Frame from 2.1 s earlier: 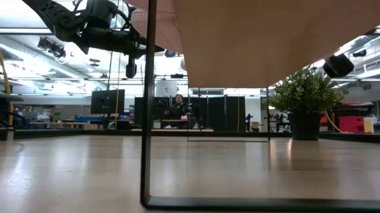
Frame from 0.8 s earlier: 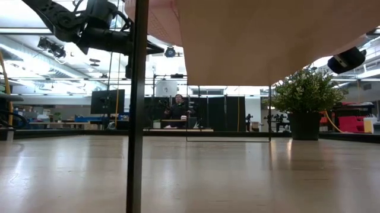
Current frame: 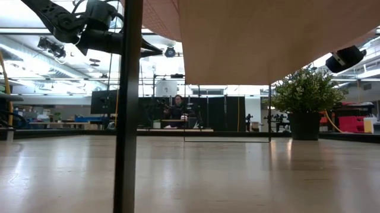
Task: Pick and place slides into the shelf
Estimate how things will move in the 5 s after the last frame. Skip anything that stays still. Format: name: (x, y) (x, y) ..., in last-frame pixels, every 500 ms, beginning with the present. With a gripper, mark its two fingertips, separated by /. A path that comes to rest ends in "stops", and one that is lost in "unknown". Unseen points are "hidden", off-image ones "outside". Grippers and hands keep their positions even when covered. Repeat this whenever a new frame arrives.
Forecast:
wooden shelf with black legs: (246, 57) (246, 57) (246, 57) (248, 57) (252, 57) (256, 57) (259, 57) stops
pink slide sandal: (236, 19) (238, 20) (239, 20) (240, 21) (245, 22) (250, 23) (254, 24) stops
pink slide sandal: hidden (221, 54) (213, 59) (210, 64) (213, 66) (221, 66) (229, 66) stops
right gripper: (259, 37)/(259, 43) (236, 43)/(236, 50) (220, 51)/(220, 57) (216, 56)/(216, 62) (219, 57)/(219, 63) (227, 55)/(227, 64) (238, 50)/(238, 65) (246, 47)/(246, 65) outside outside outside

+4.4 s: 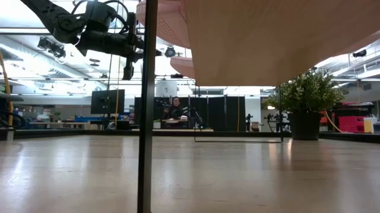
wooden shelf with black legs: (259, 57) (259, 57) (259, 57) (258, 57) (254, 57) (254, 57) (252, 57) (247, 57) stops
pink slide sandal: (254, 24) (254, 24) (254, 24) (253, 24) (246, 24) (245, 24) (239, 24) (229, 25) stops
pink slide sandal: (229, 66) (229, 66) (229, 66) (228, 66) (224, 66) (224, 66) (222, 66) (216, 66) stops
left gripper: (161, 52)/(161, 55) (161, 52)/(161, 55) (161, 52)/(161, 55) (161, 52)/(161, 55) (161, 51)/(161, 54) (161, 51)/(161, 54) (161, 51)/(161, 54) (161, 51)/(161, 54) (161, 51)/(161, 54) (161, 45)/(161, 48) (159, 19)/(159, 22)

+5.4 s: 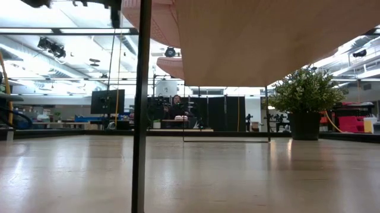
left gripper: (148, 0)/(148, 0) (133, 0)/(132, 1) (99, 0)/(98, 0) (100, 13)/(100, 14) (101, 26)/(101, 28) (103, 38)/(103, 42) stops
right gripper: outside outside outside outside outside outside outside outside (301, 29)/(292, 51) (299, 32)/(290, 54) (298, 36)/(289, 57)

